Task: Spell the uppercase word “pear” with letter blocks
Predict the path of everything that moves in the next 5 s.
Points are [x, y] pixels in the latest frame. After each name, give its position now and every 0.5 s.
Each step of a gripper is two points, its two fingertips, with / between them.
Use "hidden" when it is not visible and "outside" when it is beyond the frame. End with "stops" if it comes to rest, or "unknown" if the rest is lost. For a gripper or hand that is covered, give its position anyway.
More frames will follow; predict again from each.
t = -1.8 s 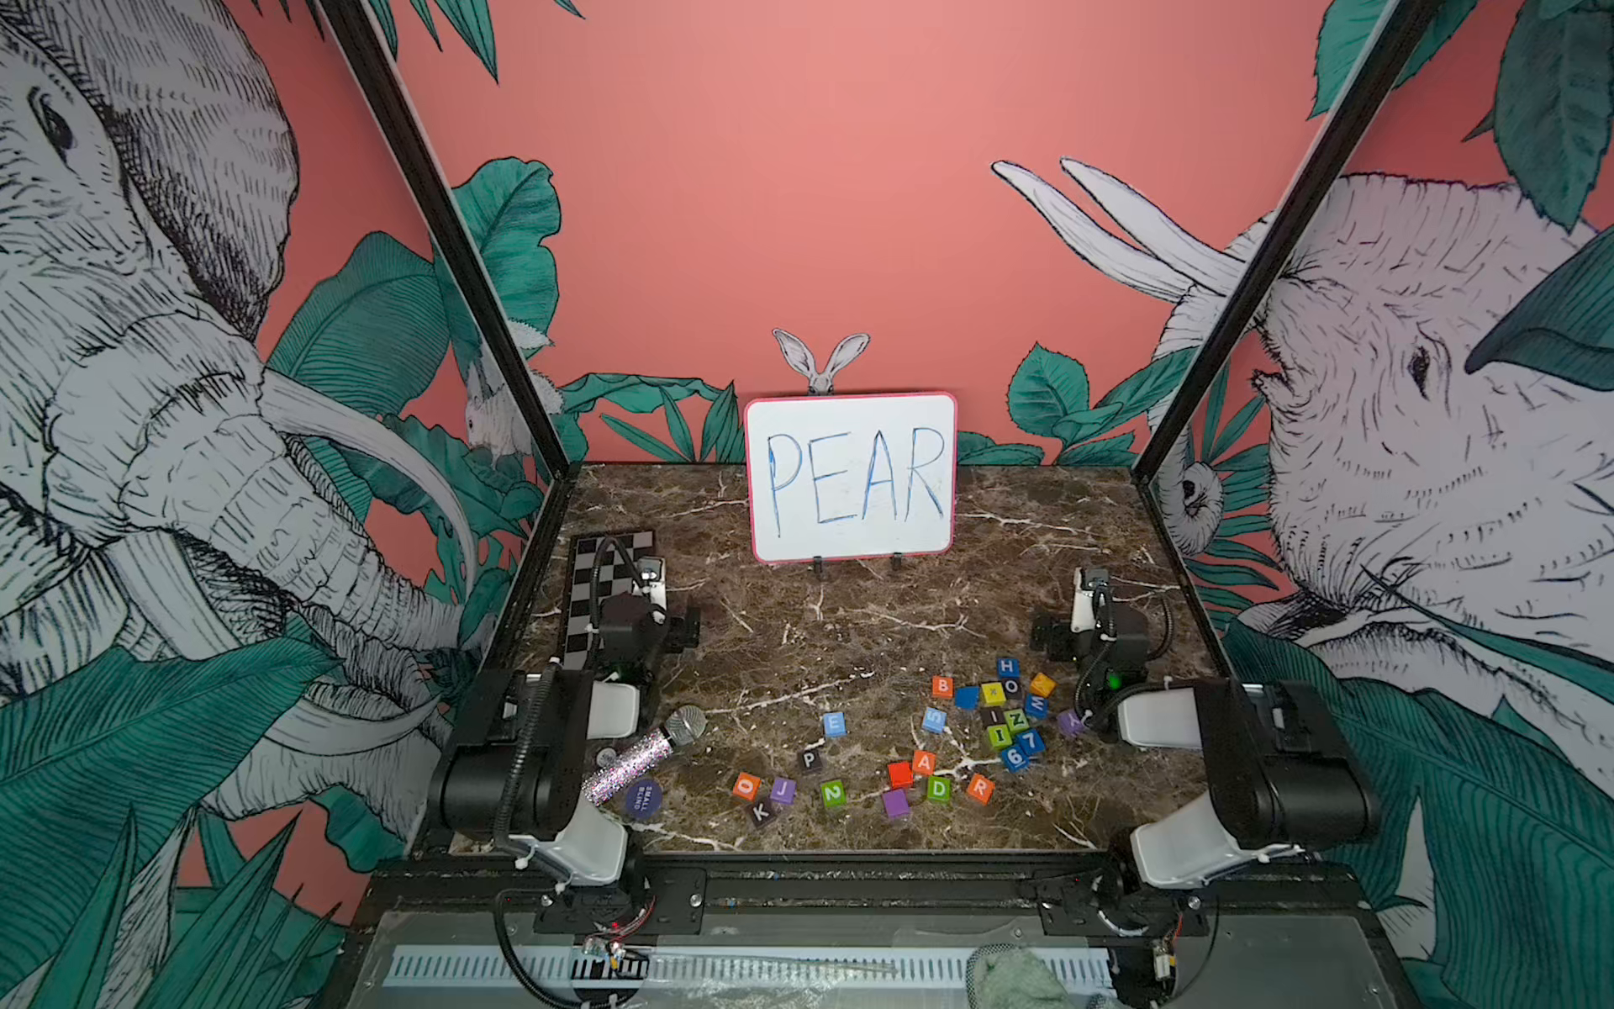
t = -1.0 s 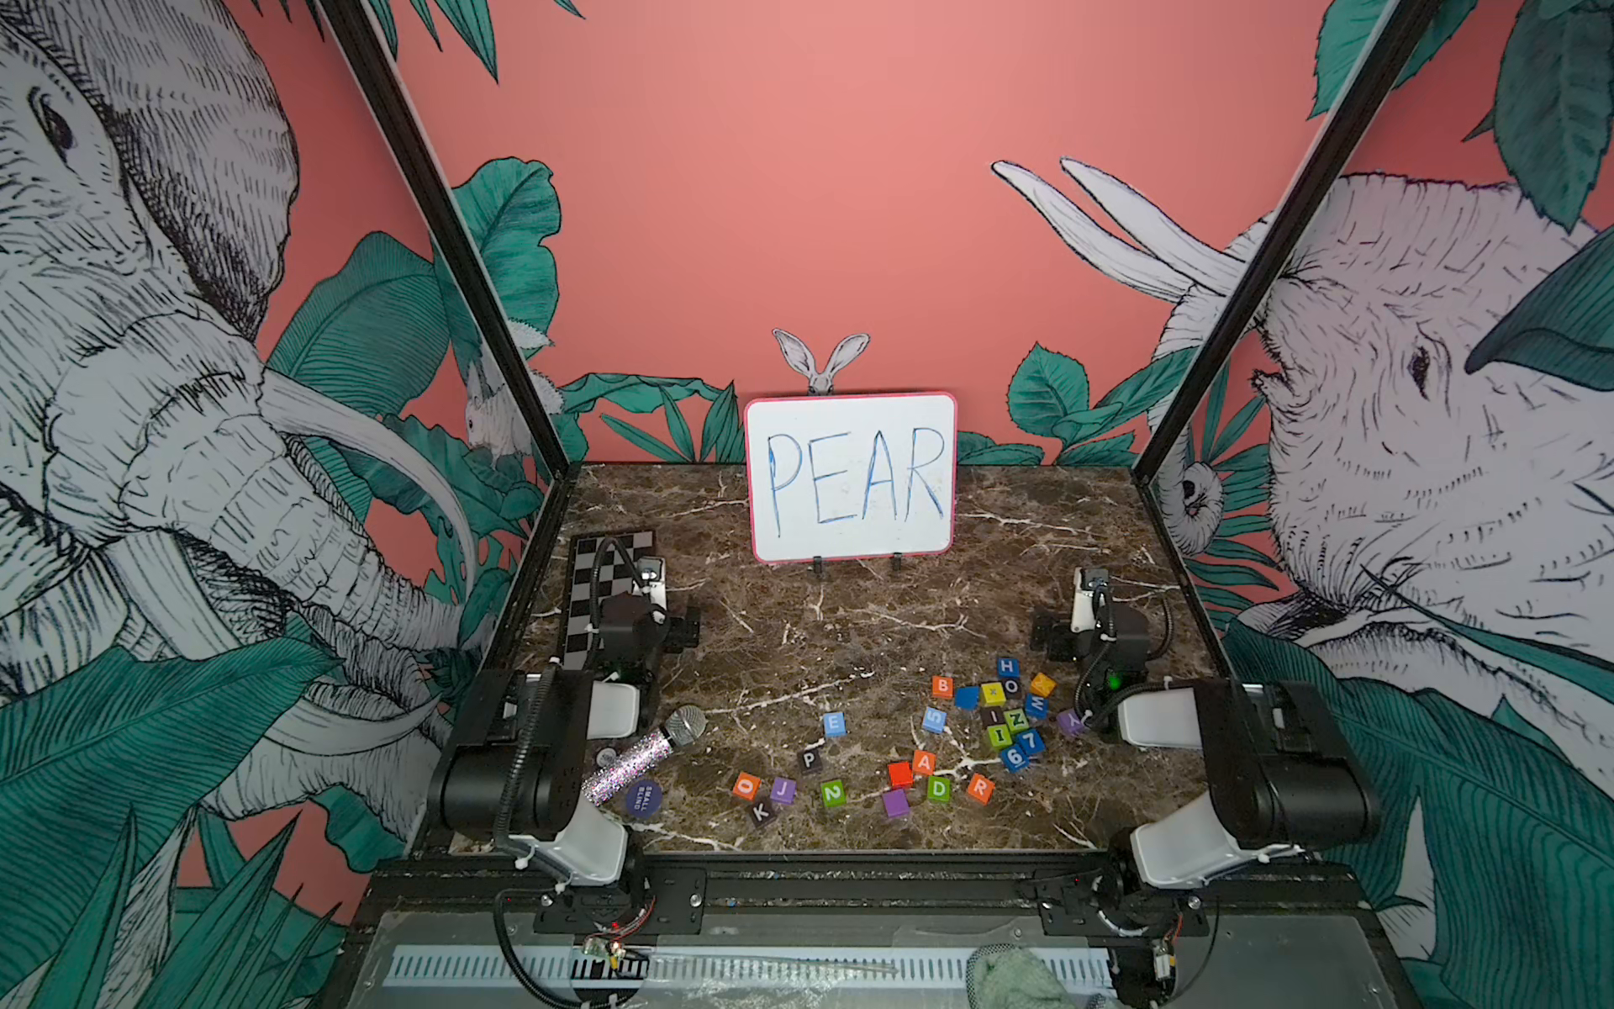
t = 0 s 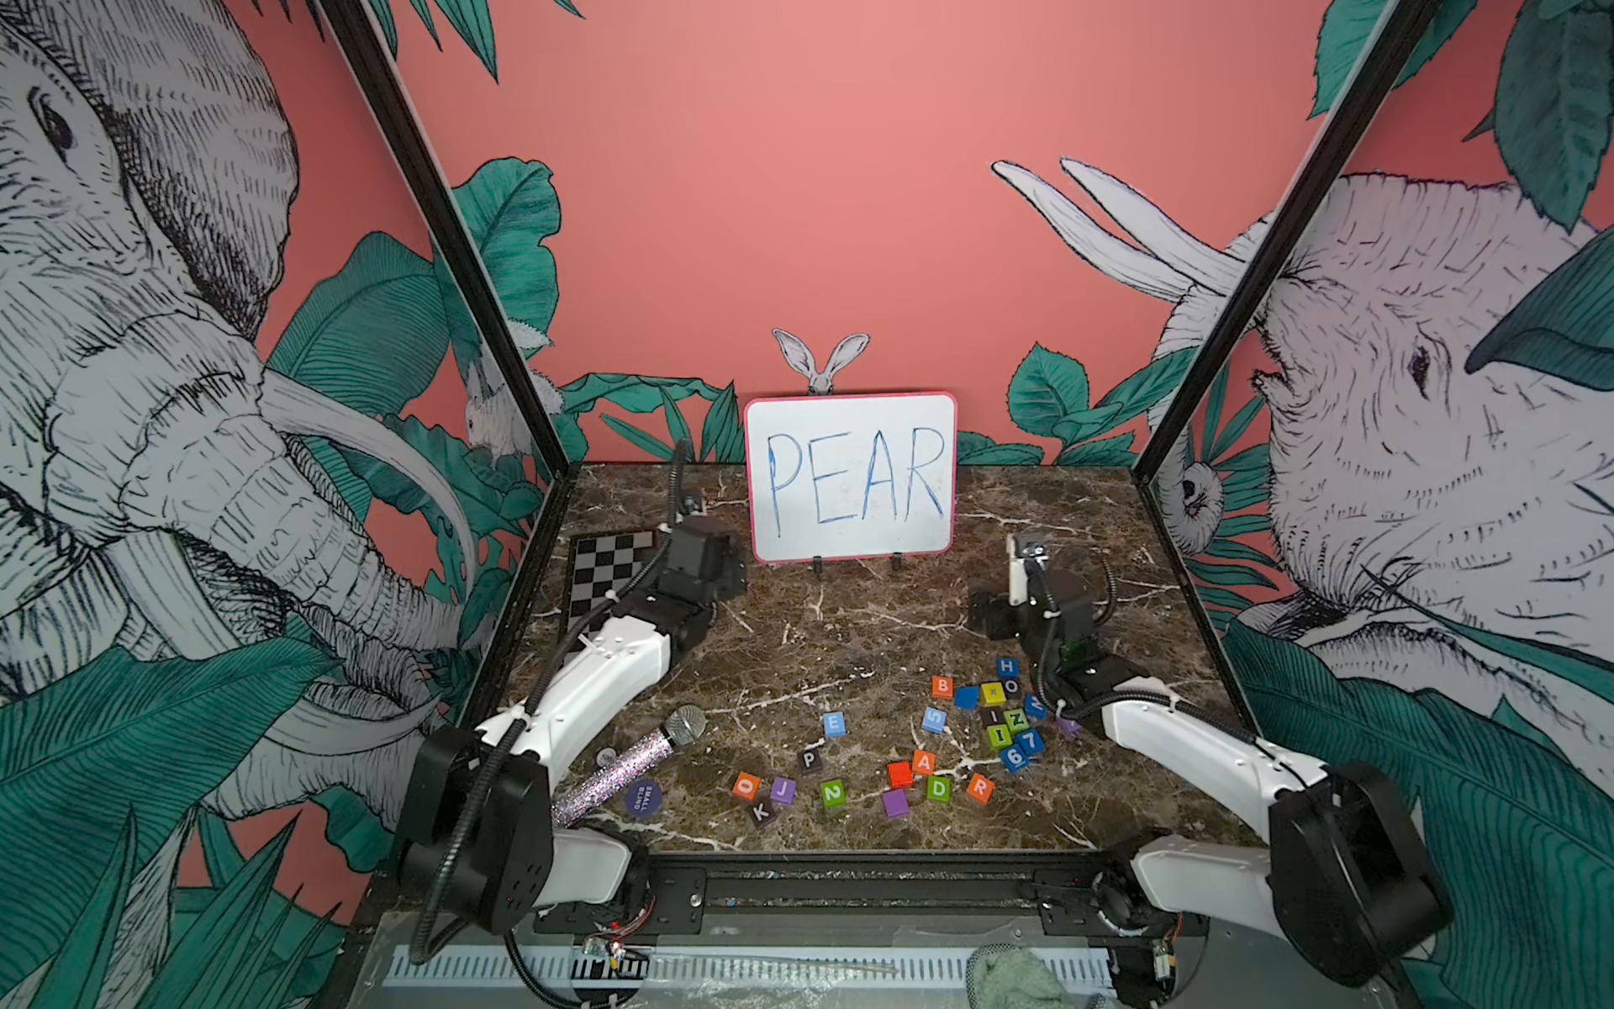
robot's left gripper: [664, 558]/[726, 554] [759, 657]/[812, 663] [783, 732]/[828, 739] [787, 759]/[827, 766] [791, 765]/[820, 771] [794, 765]/[816, 770] [793, 719]/[815, 722] [796, 628]/[816, 628] [786, 610]/[806, 611] stops
robot's right gripper: [971, 582]/[1032, 575] [923, 665]/[977, 643] [918, 670]/[970, 646] [919, 673]/[971, 648] [918, 683]/[968, 657] [914, 681]/[965, 656] [902, 668]/[953, 644] [894, 657]/[945, 634] stops

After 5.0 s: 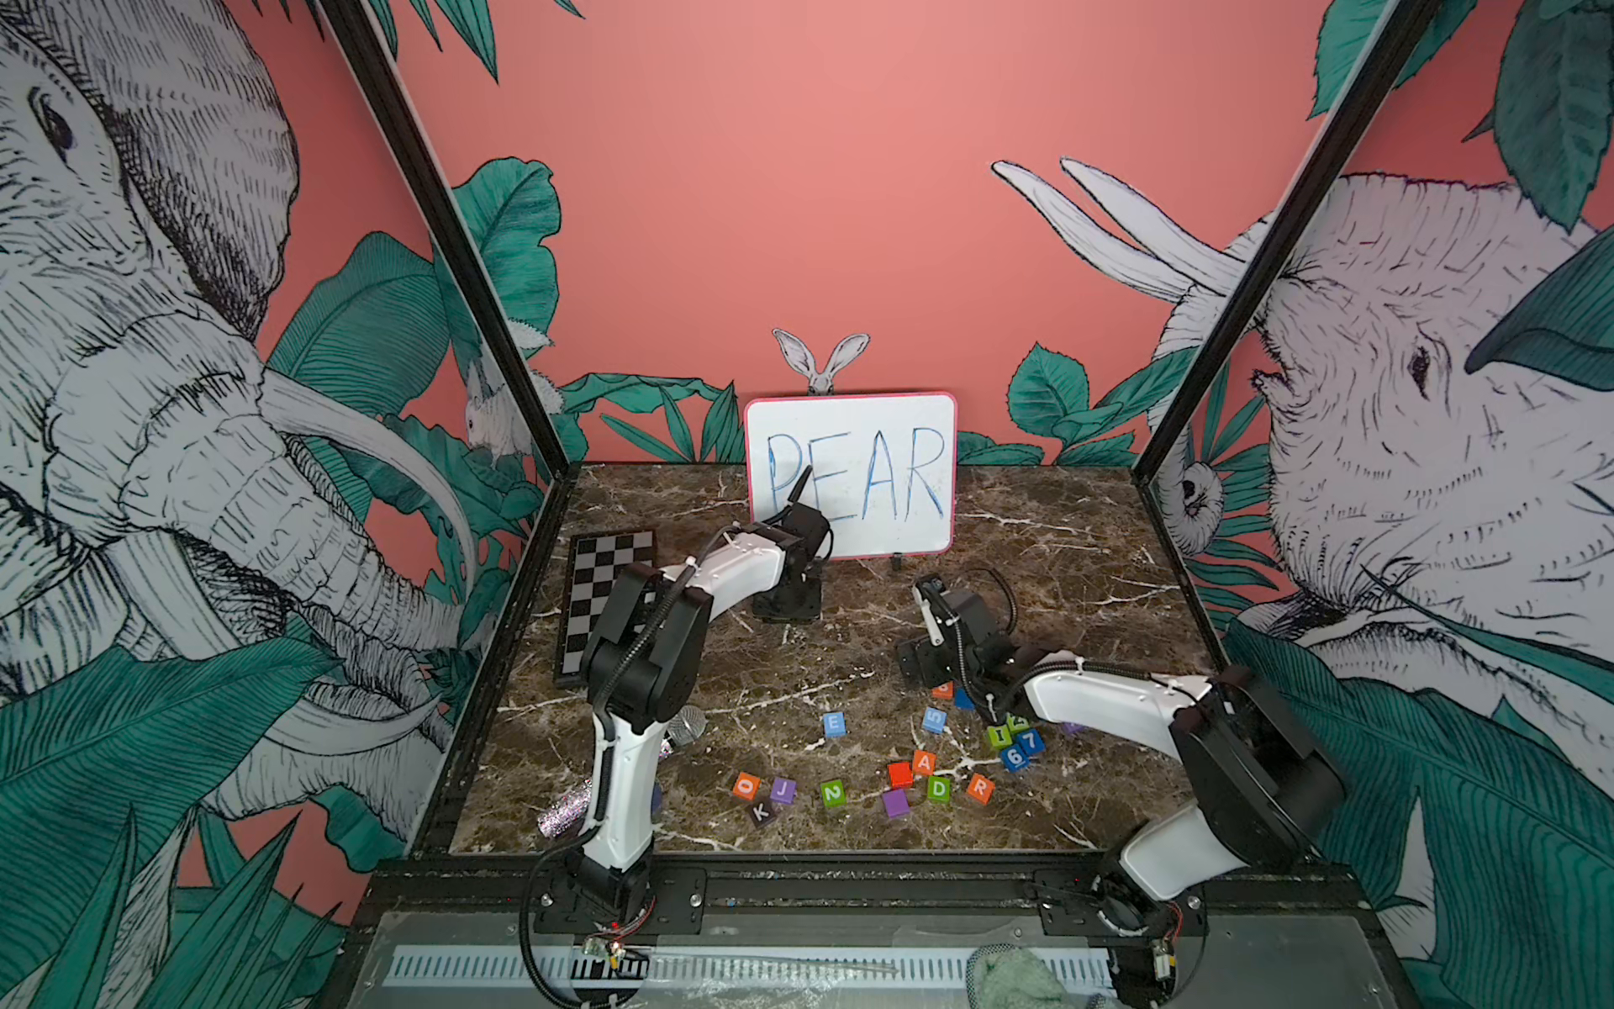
robot's left gripper: [784, 618]/[804, 619] [785, 619]/[804, 619] [794, 623]/[814, 624] [796, 622]/[817, 623] [795, 621]/[821, 623] [796, 623]/[824, 623] [794, 628]/[824, 629] [796, 626]/[826, 628] [801, 628]/[830, 630] [785, 631]/[819, 633] [740, 671]/[788, 672]
robot's right gripper: [896, 653]/[948, 632] [898, 657]/[950, 636] [899, 658]/[951, 637] [903, 663]/[955, 643] [903, 663]/[955, 643] [902, 663]/[954, 643] [901, 663]/[953, 643] [900, 664]/[952, 644] [900, 662]/[952, 643] [881, 662]/[934, 649] [828, 706]/[870, 697]

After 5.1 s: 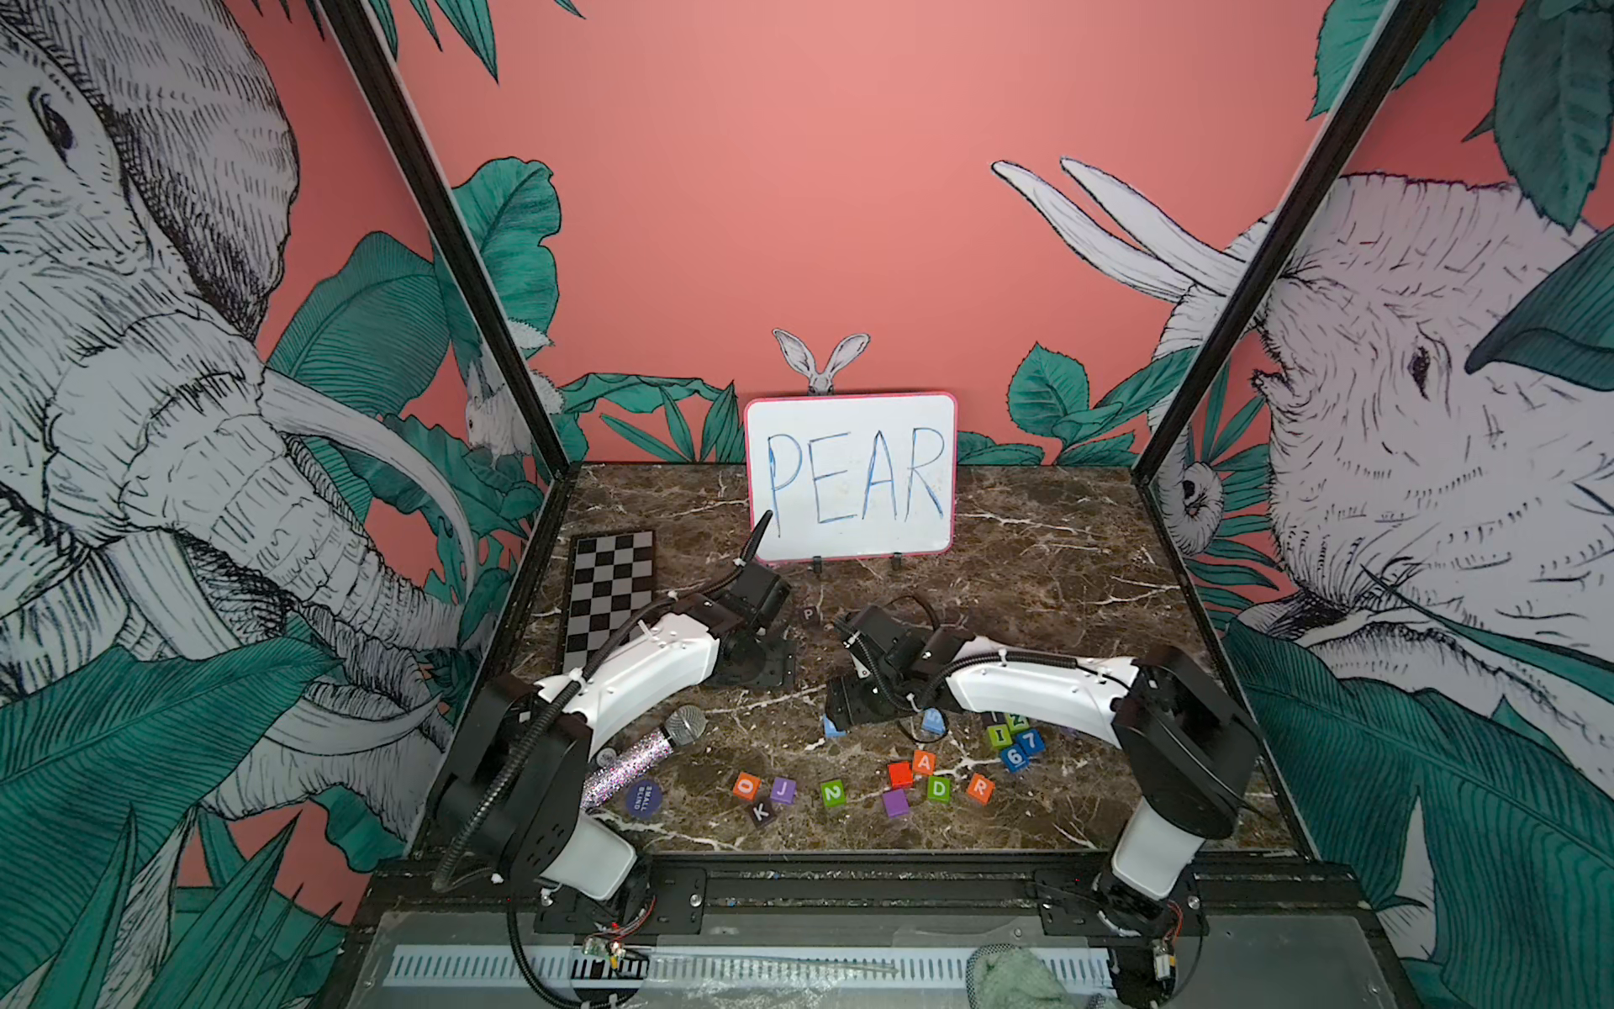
robot's left gripper: [731, 674]/[785, 673] [722, 672]/[784, 669] [720, 673]/[782, 670] [720, 672]/[782, 669] [721, 671]/[782, 668] [735, 647]/[795, 644] stops
robot's right gripper: [825, 715]/[867, 707] [807, 722]/[843, 714] [820, 729]/[848, 723] [824, 726]/[847, 721] [828, 728]/[846, 724] [842, 695]/[859, 693] [833, 620]/[847, 619] [826, 614]/[841, 612] stops

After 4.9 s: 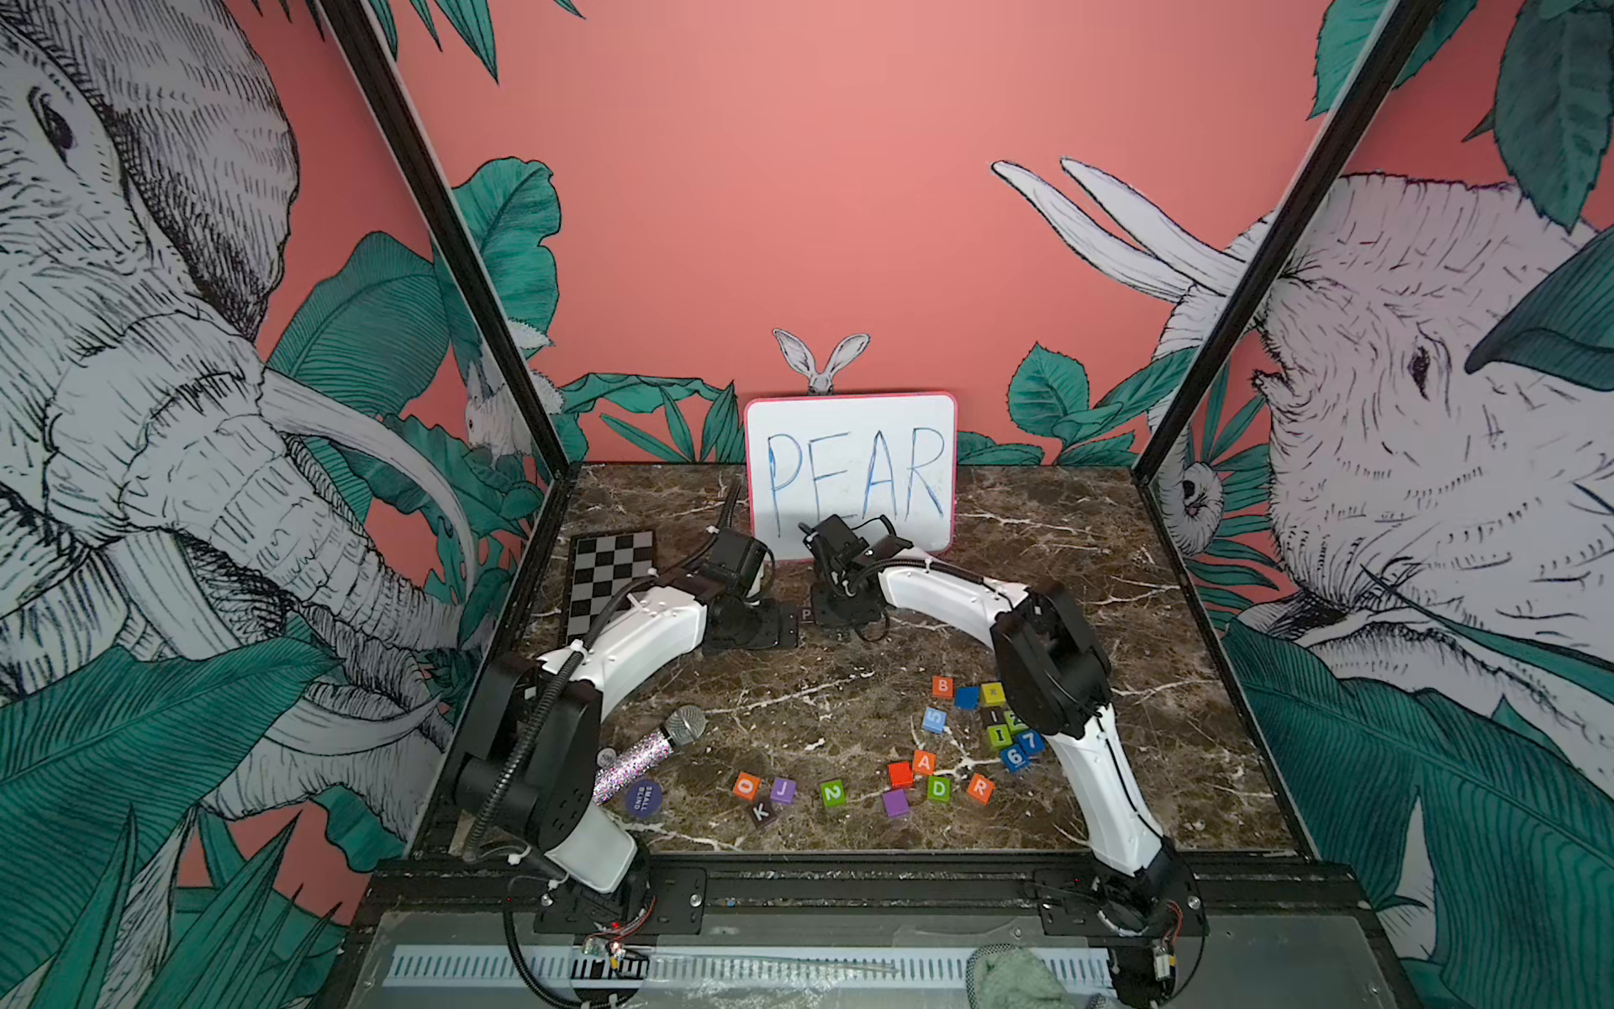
robot's left gripper: [738, 640]/[796, 634] [739, 641]/[797, 635] [738, 642]/[796, 635] [738, 643]/[796, 637] [740, 644]/[798, 637] [776, 670]/[833, 665] [780, 687]/[838, 683] stops
robot's right gripper: [820, 618]/[835, 618] [822, 612]/[837, 612] [821, 616]/[838, 616] [818, 614]/[838, 615] [822, 617]/[844, 618] [886, 668]/[912, 668] [908, 744]/[936, 745] [905, 751]/[935, 751] [909, 759]/[937, 759] [912, 759]/[933, 758] [907, 750]/[926, 749]

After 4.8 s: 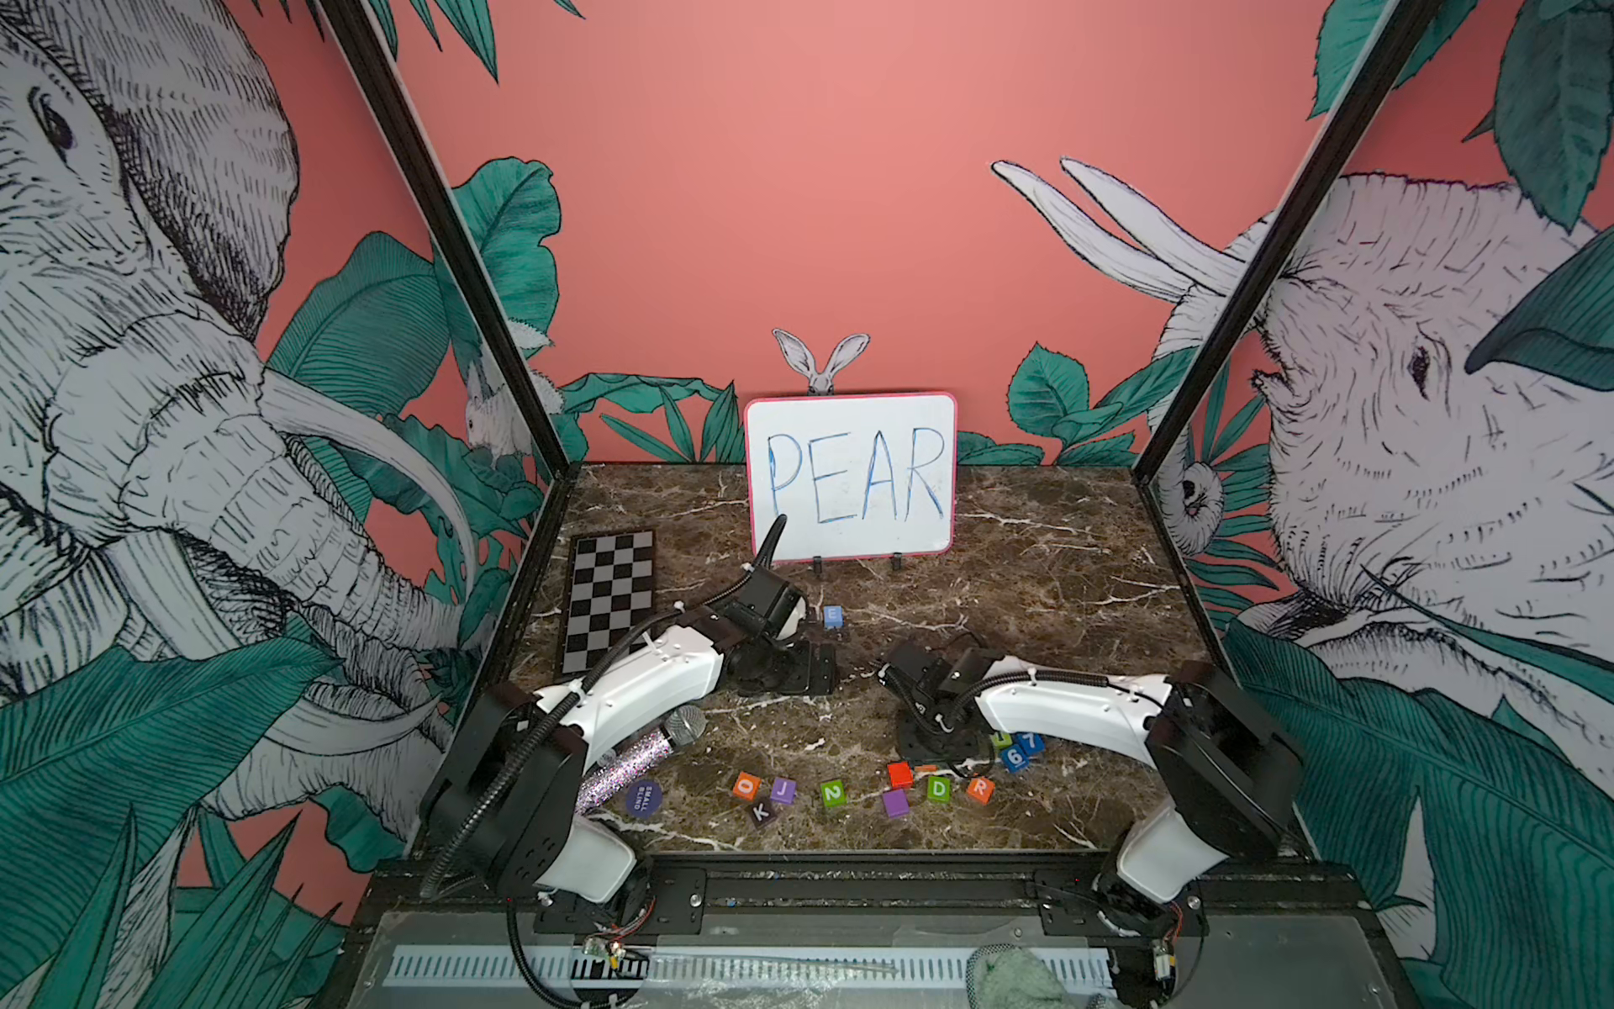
orange A block: [923, 762] [905, 711] [886, 661] [873, 628] [869, 622] stops
robot's left gripper: [781, 682]/[839, 680] [786, 671]/[843, 669] [774, 649]/[830, 642] [773, 639]/[828, 632] stops
robot's right gripper: [910, 755]/[929, 754] [902, 725]/[920, 725] [876, 654]/[892, 653] [856, 615]/[872, 615] stops

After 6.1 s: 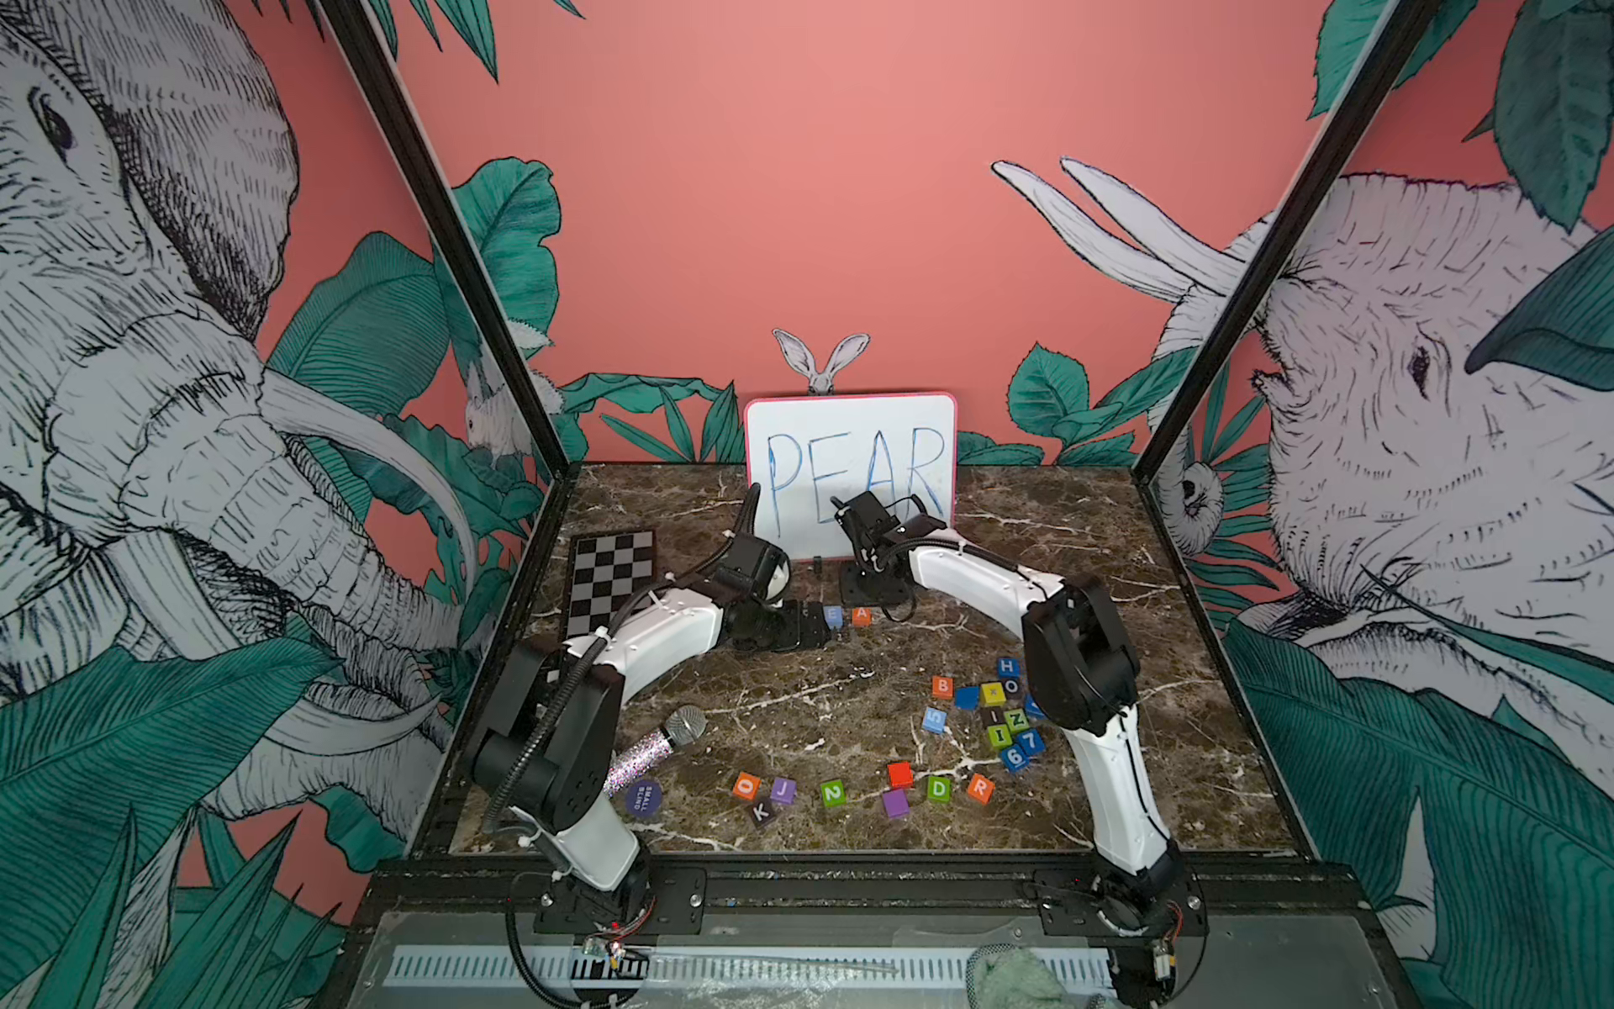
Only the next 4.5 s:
robot's left gripper: [775, 644]/[829, 636] [788, 670]/[843, 667] [795, 705]/[850, 705] stops
robot's right gripper: [844, 597]/[867, 597] [896, 663]/[923, 662] [949, 752]/[978, 752] [968, 786]/[1000, 789] [963, 789]/[995, 793] [963, 792]/[992, 795] [954, 783]/[983, 785] stops

